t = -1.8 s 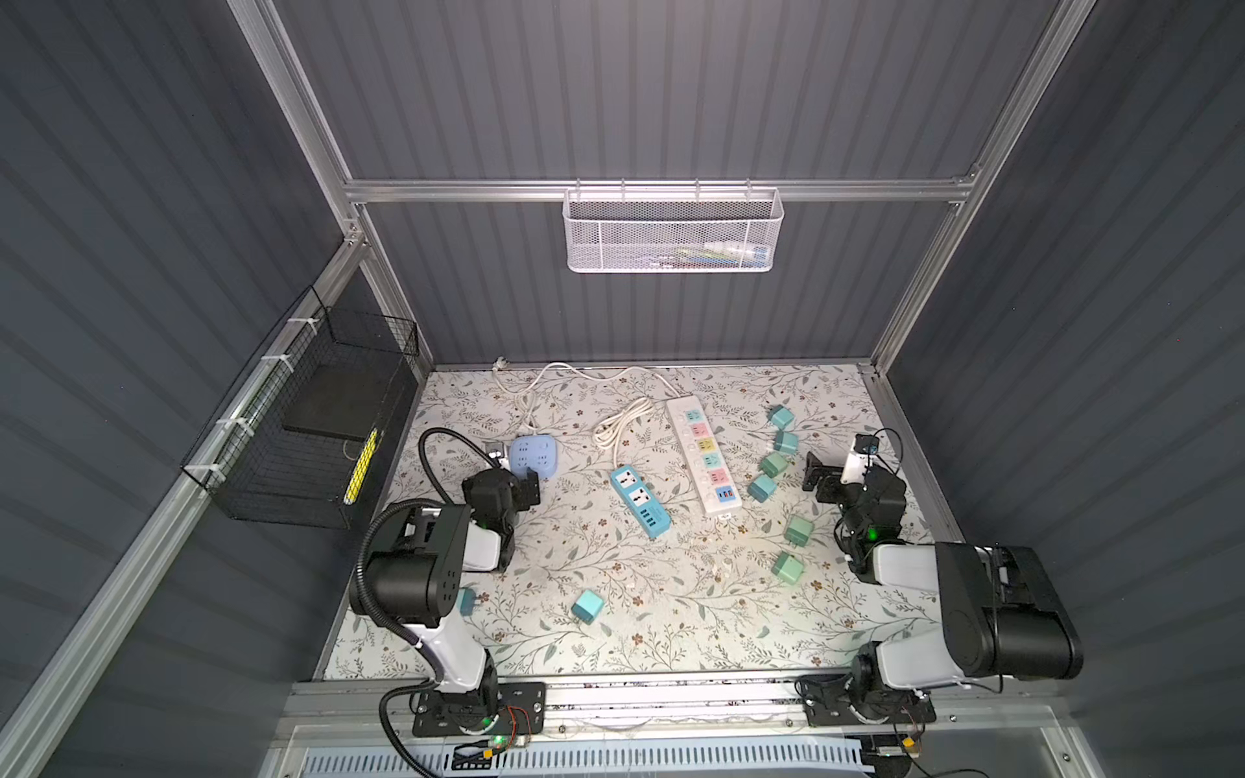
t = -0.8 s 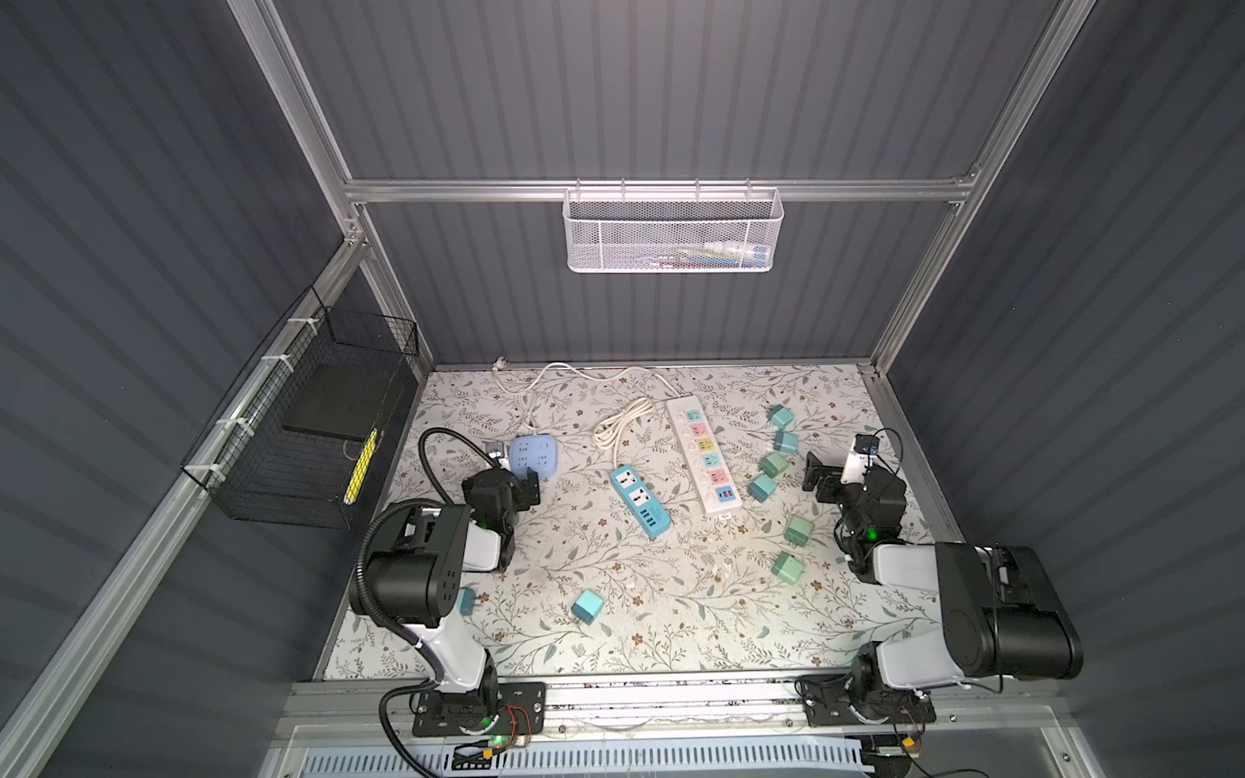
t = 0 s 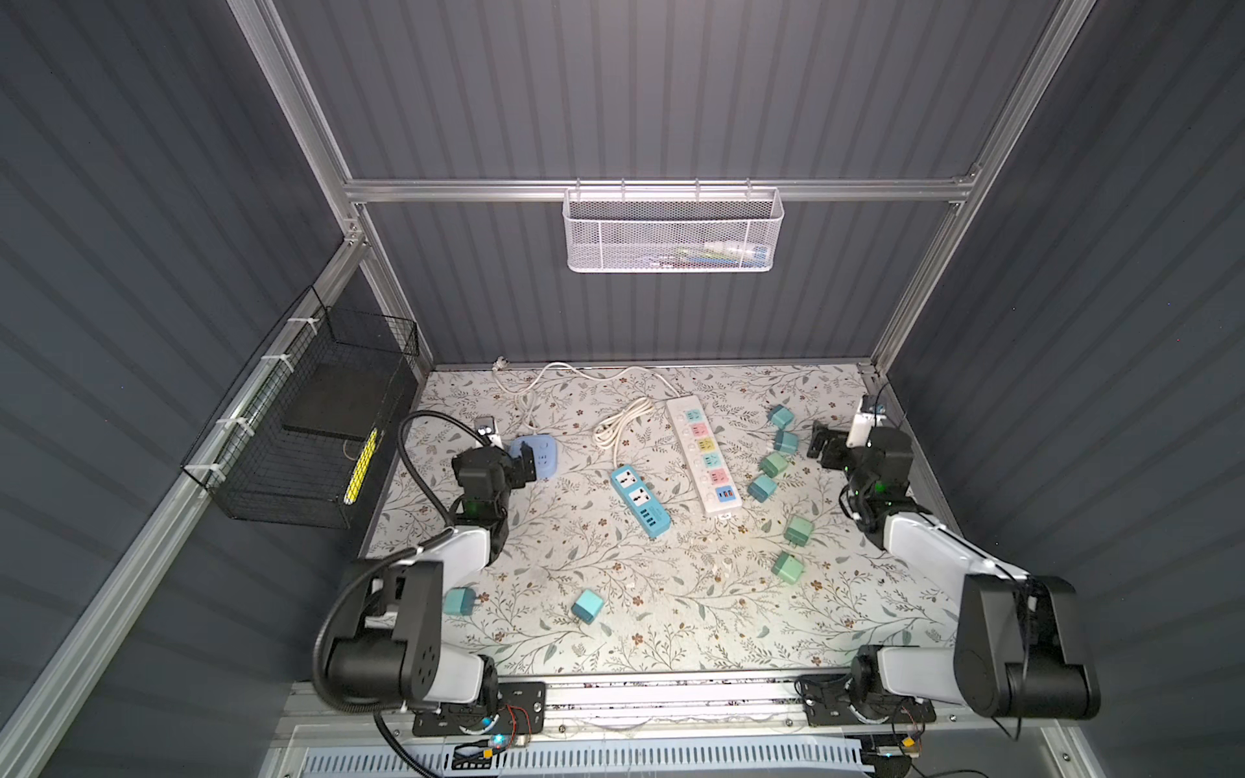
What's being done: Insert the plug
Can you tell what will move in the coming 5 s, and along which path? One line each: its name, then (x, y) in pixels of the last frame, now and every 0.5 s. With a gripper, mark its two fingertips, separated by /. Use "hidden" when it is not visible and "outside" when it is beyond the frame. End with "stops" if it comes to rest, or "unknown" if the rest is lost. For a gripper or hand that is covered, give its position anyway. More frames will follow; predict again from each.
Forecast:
light blue square power socket: (533, 457) (533, 457) (533, 457) (533, 457) (552, 492) (562, 512) stops
robot's left gripper: (476, 450)/(524, 445) (462, 405)/(507, 380) (503, 420)/(541, 404) (522, 424)/(552, 416) (546, 456)/(572, 455) (511, 473)/(546, 458) (469, 587)/(489, 550) (448, 633)/(459, 592) (441, 644)/(451, 602) (447, 623)/(459, 583) (454, 608)/(462, 582)
robot's right gripper: (813, 424)/(862, 430) (820, 421)/(853, 443) (800, 428)/(831, 450) (788, 442)/(821, 463) (789, 442)/(823, 462) (782, 427)/(820, 444) (753, 447)/(796, 458) (753, 453)/(798, 461) (745, 456)/(791, 462) stops

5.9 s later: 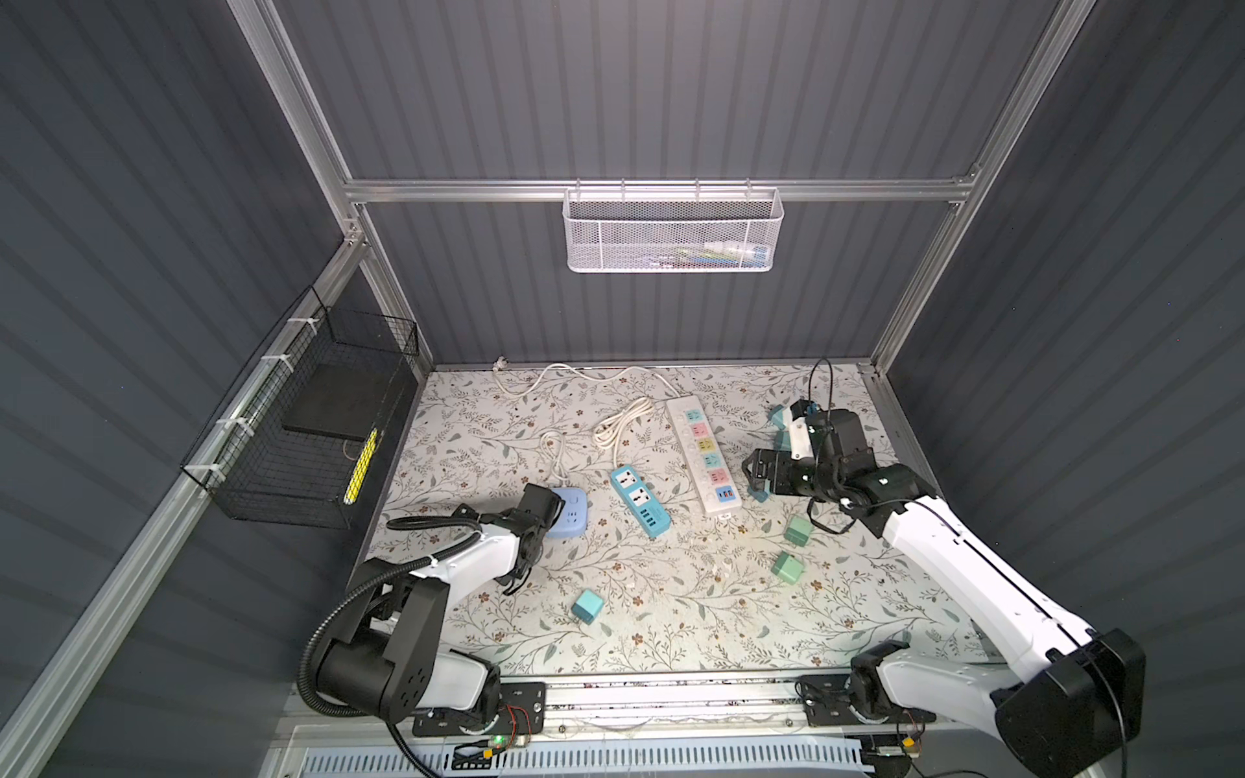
light blue square power socket: (562, 512) (562, 512) (562, 512) (562, 511) (562, 510) (560, 510) (561, 511) (562, 520) (562, 533) (562, 539) hidden
robot's left gripper: (493, 562)/(507, 544) (503, 554)/(525, 534) (507, 552)/(526, 537) (526, 532)/(546, 522) (613, 542)/(635, 543) (620, 562)/(643, 567) (571, 496)/(620, 498) (548, 447)/(582, 437) (591, 470)/(622, 462) (583, 480)/(621, 478) (582, 579)/(619, 588)
robot's right gripper: (742, 466)/(787, 469) (744, 465)/(789, 467) (747, 462)/(792, 463) (748, 458)/(792, 460) (753, 460)/(798, 463) (757, 461)/(802, 464) (753, 461)/(799, 465) (742, 458)/(786, 461) (745, 456)/(790, 459) (740, 460)/(770, 461) (719, 483)/(743, 483)

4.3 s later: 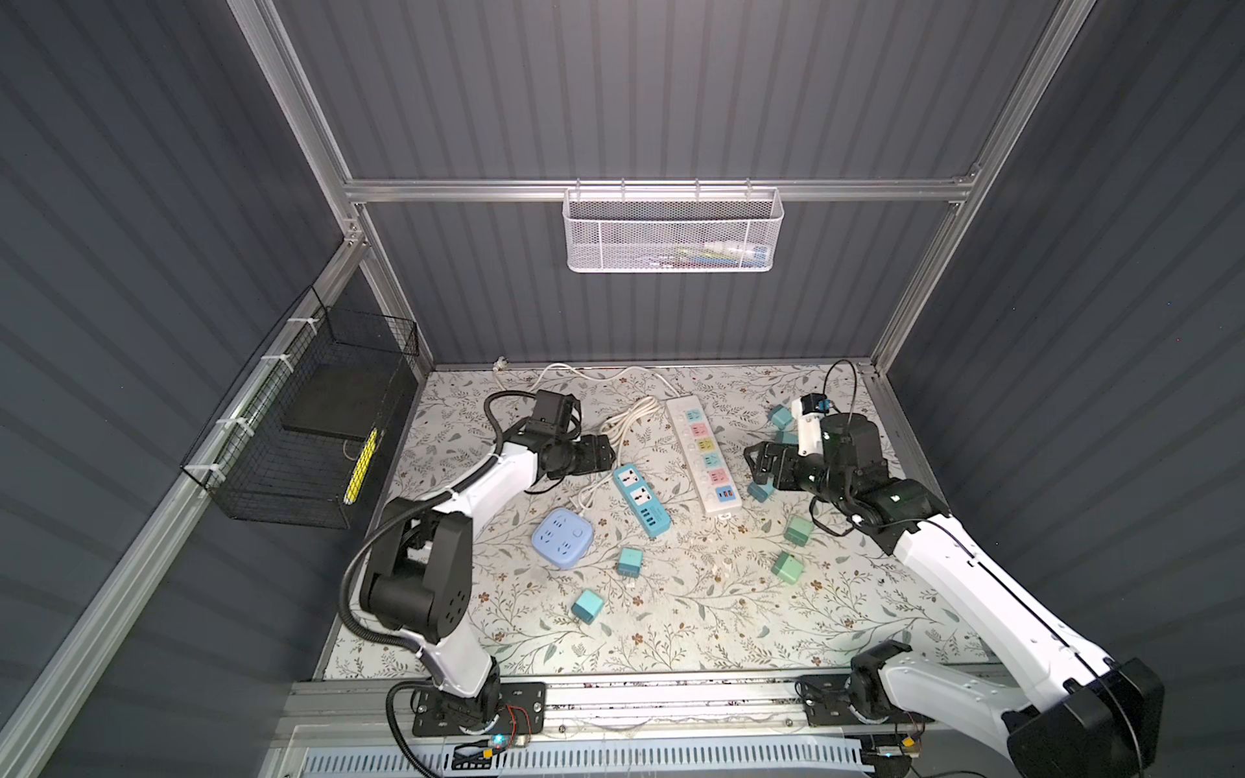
teal cube plug: (630, 562) (630, 562) hidden hidden hidden (662, 520) (666, 517) (669, 517) (669, 515) (652, 500) (588, 515)
robot's left gripper: (580, 464)/(616, 458) (575, 564)/(612, 569) (614, 562)/(647, 568) (619, 564)/(645, 569) (621, 564)/(641, 570) (641, 520)/(659, 533) (659, 508)/(674, 525) (664, 508)/(678, 527) (661, 505)/(676, 527) (574, 469)/(621, 488) (478, 516)/(508, 488)
robot's right gripper: (745, 453)/(788, 455) (729, 478)/(752, 478) (719, 485)/(745, 484) (727, 489)/(754, 488) (727, 492)/(753, 491) (713, 498)/(727, 497) (685, 498)/(699, 495) (665, 512)/(676, 509) (663, 511)/(669, 508) (644, 496)/(651, 492) (583, 511)/(590, 503)

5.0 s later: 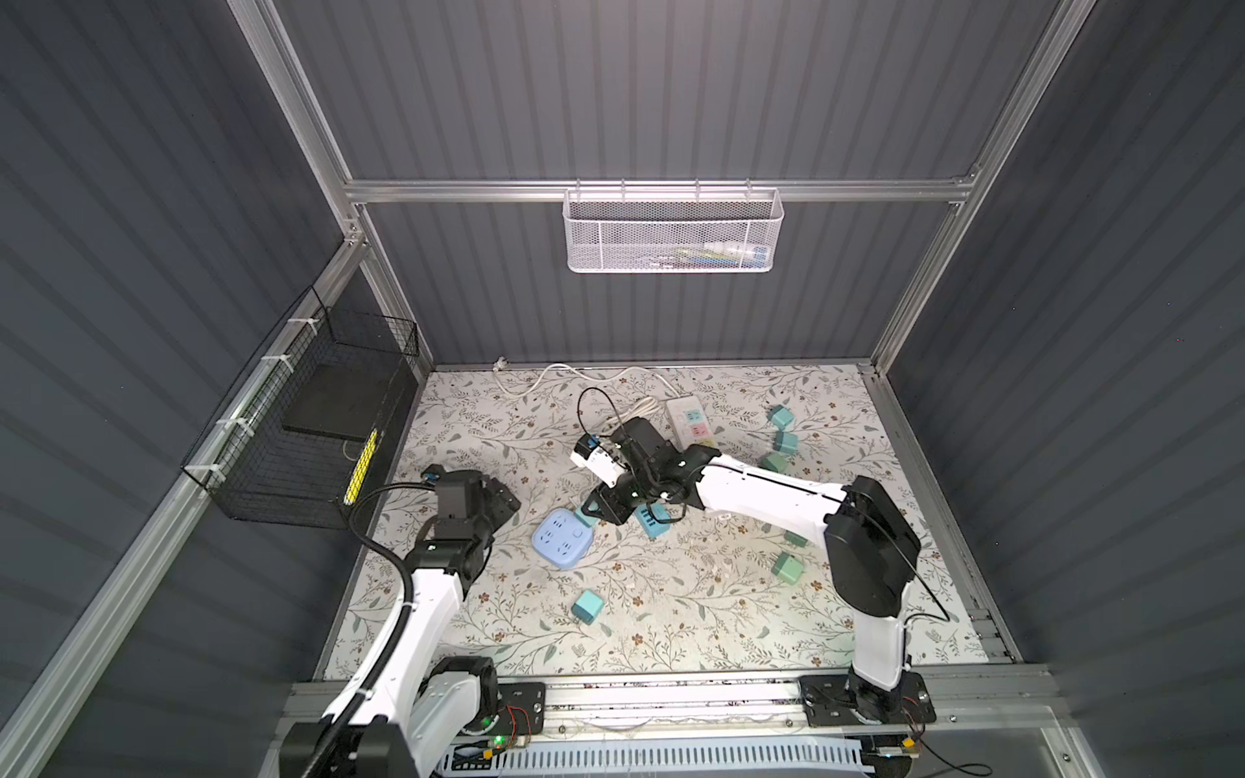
light blue square power socket: (562, 539) (562, 539) (564, 540) (568, 541) (570, 541) (570, 541) (570, 541) (570, 541) (570, 541) (584, 543) (598, 546)
teal cube plug: (588, 515) (566, 519) (560, 519) hidden hidden hidden hidden hidden hidden hidden hidden
robot's right gripper: (583, 511)/(590, 503) (555, 515)/(562, 505) (550, 517)/(557, 507) (554, 520)/(561, 509) (556, 519)/(563, 508) (556, 515)/(563, 503) (558, 521)/(565, 510) (555, 523)/(562, 512) (553, 524)/(560, 513) (554, 523)/(560, 512) (581, 532)/(587, 520)

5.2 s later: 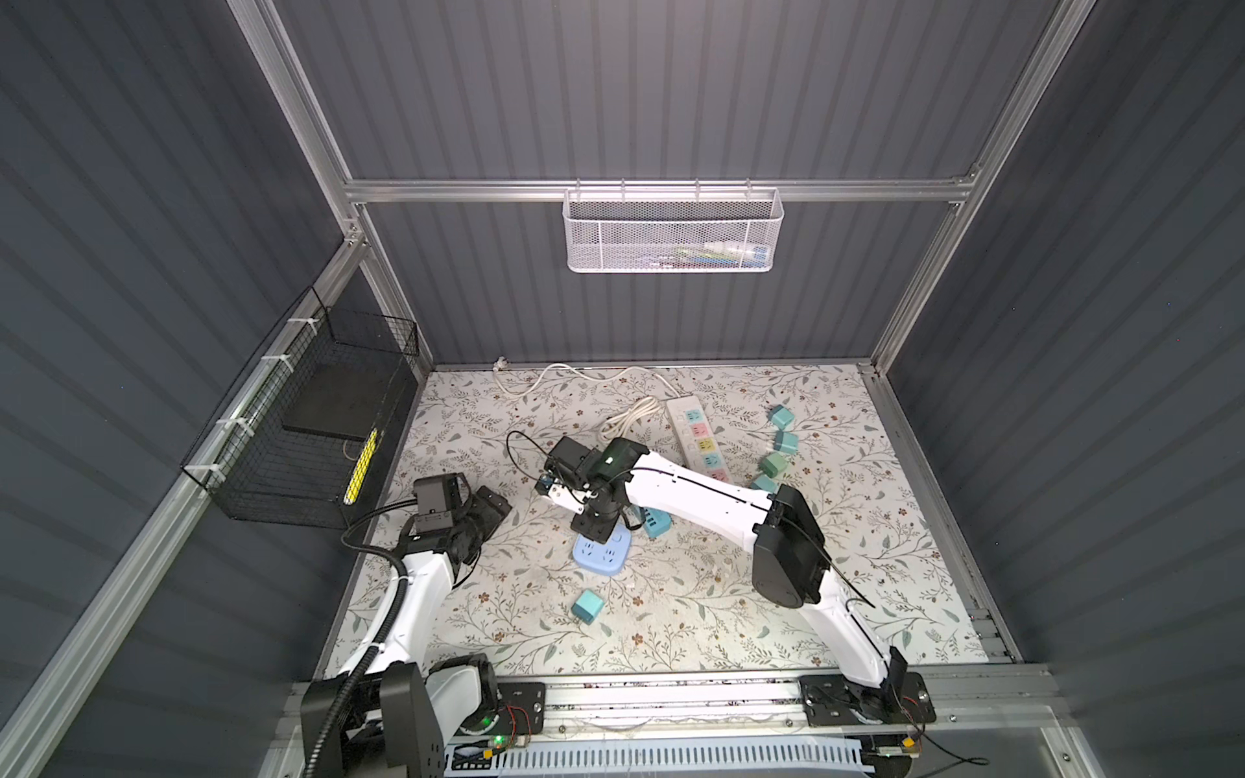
robot's left gripper: (480, 534)/(504, 500) (482, 533)/(506, 500) (483, 531)/(507, 498) (484, 528)/(507, 496) (483, 527)/(507, 495) (478, 519)/(504, 485) (481, 523)/(508, 489) (546, 559)/(581, 550) (572, 603)/(613, 616) (570, 594)/(604, 606) (576, 607)/(606, 616)
robot's right gripper: (589, 534)/(595, 521) (593, 531)/(598, 518) (594, 537)/(599, 524) (592, 536)/(596, 524) (587, 531)/(593, 520) (575, 522)/(586, 507) (592, 519)/(610, 494) (683, 513)/(711, 501) (688, 494)/(717, 487) stops

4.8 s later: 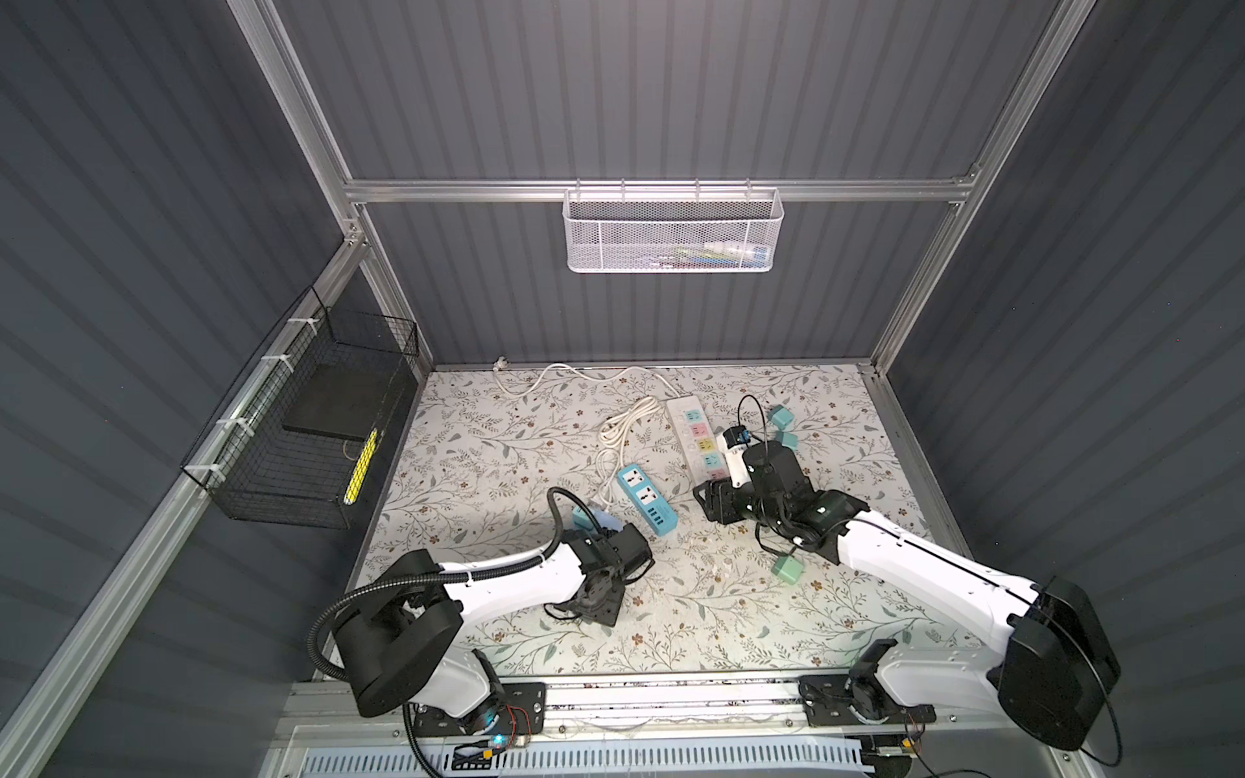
teal cube plug: hidden hidden hidden (688, 542) (687, 540) (671, 538) (650, 536) (602, 532) (597, 529) (595, 529) hidden
robot's left gripper: (576, 602)/(607, 613) (578, 611)/(603, 616) (625, 576)/(644, 587) (677, 530)/(694, 549) (683, 533)/(698, 553) (674, 526)/(698, 557) (539, 493)/(591, 494) (499, 523)/(542, 500) (505, 517)/(541, 488) stops
robot's right gripper: (694, 492)/(722, 485) (694, 492)/(721, 485) (701, 499)/(723, 494) (698, 528)/(714, 522) (689, 541)/(701, 537) (686, 540)/(692, 537) (650, 539)/(657, 532) (600, 543)/(607, 533) stops

